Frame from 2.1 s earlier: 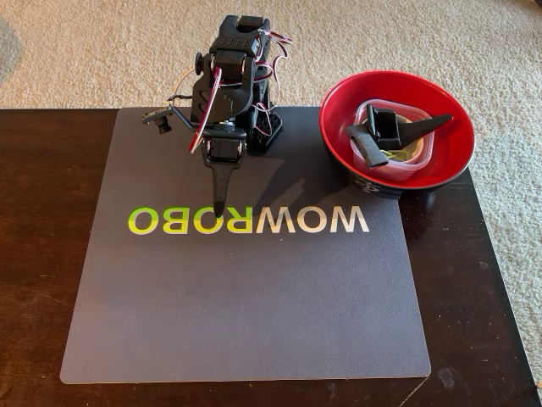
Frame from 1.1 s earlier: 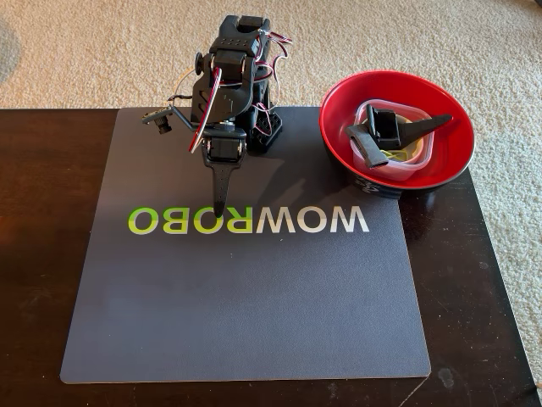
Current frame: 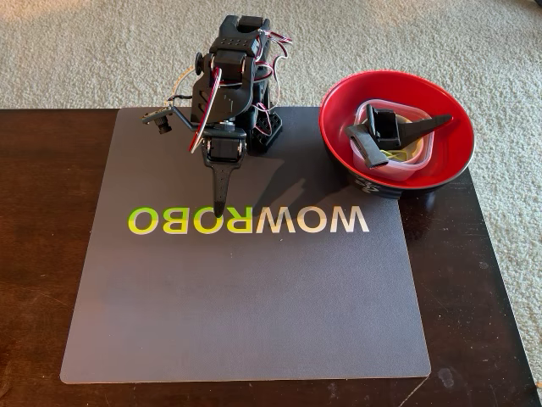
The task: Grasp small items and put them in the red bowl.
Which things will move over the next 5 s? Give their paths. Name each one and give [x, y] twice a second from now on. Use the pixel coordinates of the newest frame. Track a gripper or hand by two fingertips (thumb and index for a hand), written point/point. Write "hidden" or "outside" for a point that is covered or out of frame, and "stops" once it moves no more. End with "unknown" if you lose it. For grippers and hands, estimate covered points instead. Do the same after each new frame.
clear plastic container: [393, 140] [393, 140] [393, 140] [393, 140] [393, 140] [393, 140] [466, 30] hidden [108, 310] [109, 321] [111, 330]
small white bowl: [393, 142] [393, 142] [393, 142] [393, 142] [393, 142] [393, 142] hidden hidden [110, 315] [112, 325] [115, 332]
black pointed plastic part: [398, 129] [398, 129] [398, 129] [398, 129] [398, 129] [398, 129] hidden hidden [117, 300] [196, 270] [221, 265]
yellow clip: [394, 155] [394, 155] [394, 155] [394, 155] [394, 155] [394, 155] hidden hidden [107, 332] [108, 338] [111, 344]
dark gray rubber sleeve: [367, 146] [367, 146] [367, 146] [367, 146] [367, 146] [367, 146] hidden hidden [49, 341] [50, 340] [45, 315]
black robot gripper: [219, 211]/[218, 217] [225, 205]/[247, 201] [258, 176]/[297, 160] [334, 111]/[380, 81] [362, 131]/[418, 101] [266, 223]/[303, 237] [267, 203]/[303, 211] [179, 179]/[184, 197] [132, 160]/[125, 179] [146, 153]/[144, 171] [156, 148]/[163, 165]
human hand: outside outside outside outside outside [371, 129]/[443, 109] outside outside [38, 293]/[93, 309] [140, 261]/[169, 268] [94, 271]/[119, 271]

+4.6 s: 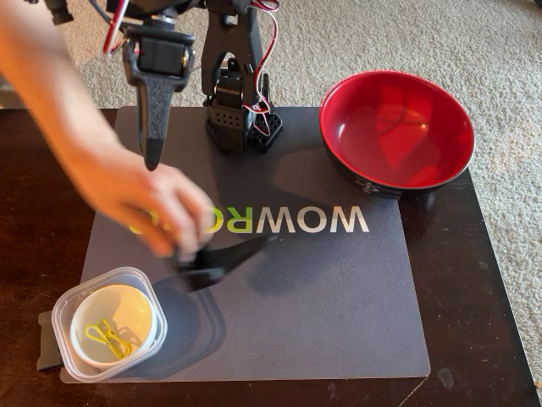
clear plastic container: [109, 324] [111, 331] [112, 336] [111, 335] [111, 334] [106, 355] stops
small white bowl: [113, 327] [115, 334] [116, 337] [116, 336] [115, 335] [98, 326] [191, 237] [190, 242] [191, 242] [194, 242] [200, 241]
black pointed plastic part: [216, 262] [222, 266] [225, 269] [225, 269] [225, 269] [225, 269] [230, 273] [232, 276] [232, 276] [233, 276] [236, 279]
yellow clip: [108, 340] [112, 345] [139, 338] [203, 312] [267, 286] [293, 276] stops
dark gray rubber sleeve: [51, 340] [43, 309] [54, 282] [92, 260] [130, 238] [146, 229] [147, 224] [148, 224] [148, 224] [148, 225] [146, 228]
black robot gripper: [152, 153]/[151, 170] [157, 147]/[166, 164] [157, 142]/[171, 160] [149, 139]/[161, 159] [140, 135]/[151, 157] [131, 132]/[138, 156] [136, 148]/[147, 176] [158, 202]/[192, 206] [157, 219]/[194, 220] [156, 231]/[183, 235] [165, 226]/[177, 228]
human hand: [165, 254]/[188, 258] [77, 276]/[102, 274] [41, 296]/[66, 291] [85, 312]/[105, 309] [128, 329]/[144, 328] [134, 302]/[156, 309] [199, 203]/[206, 198] outside outside outside outside

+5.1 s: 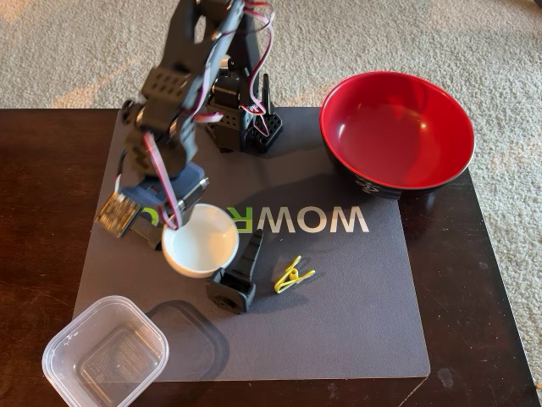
small white bowl: [201, 241] [298, 190] [389, 155] [389, 144] stops
yellow clip: [293, 276] [293, 276] [293, 276] [293, 276] [293, 276] [293, 276] [293, 276] [300, 260] [305, 249] [309, 241] [313, 232]
black robot gripper: [167, 225]/[176, 226] [262, 179]/[274, 178] [353, 168]/[366, 155] [357, 159]/[372, 146] [370, 164]/[409, 151] [298, 231]/[326, 248] [283, 256]/[298, 280] [291, 254]/[299, 265] [295, 247]/[302, 254] [297, 239]/[305, 246] [299, 232]/[308, 237]

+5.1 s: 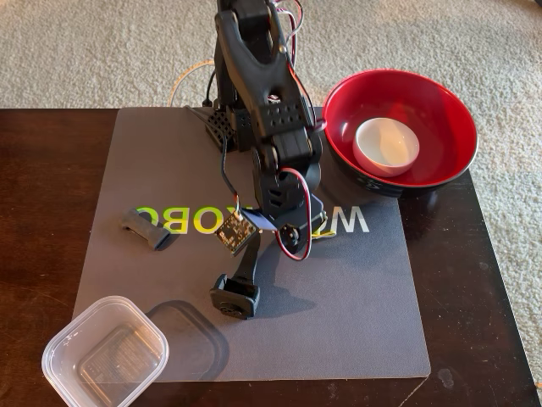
black pointed plastic part: [239, 284] [236, 284] [234, 284] [231, 284] [227, 275] [223, 266] [307, 211] [392, 134] [408, 118] [399, 134] [395, 133]
black robot gripper: [300, 231]/[308, 236] [261, 236]/[282, 251] [223, 242]/[256, 267] [185, 248]/[229, 282] [199, 256]/[228, 280] [213, 265]/[227, 277] [309, 203]/[322, 202] [402, 121]/[418, 111] [411, 107]/[444, 80] [379, 137]/[436, 94] [330, 193]/[390, 191]

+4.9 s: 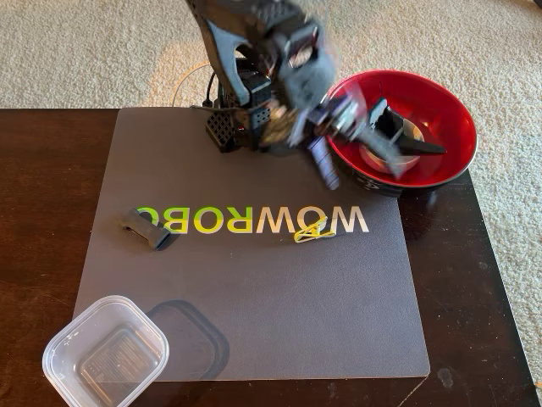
yellow clip: [313, 231] [313, 231] [306, 224] [307, 224] [307, 224] [303, 212] [297, 216] [332, 200] [394, 156] [403, 156] [403, 156]
black robot gripper: [335, 187]/[400, 176] [313, 217]/[351, 252] [303, 216]/[337, 252] [309, 204]/[340, 223] [301, 213]/[316, 234] [298, 210]/[305, 219] [293, 216]/[300, 221] [320, 200]/[329, 203] [392, 152]/[408, 151] [400, 148]/[449, 128] [182, 233]/[171, 270]

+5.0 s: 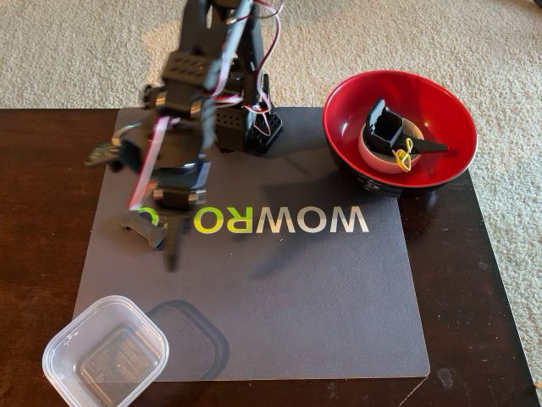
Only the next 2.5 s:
dark gray rubber sleeve: [146, 229] [146, 229] [147, 224] [162, 218] [217, 205] [353, 135]
black robot gripper: [182, 233]/[171, 270] [147, 217]/[133, 253] [149, 214]/[142, 237] [166, 212]/[163, 225] [223, 200]/[225, 209] [346, 134]/[363, 133]

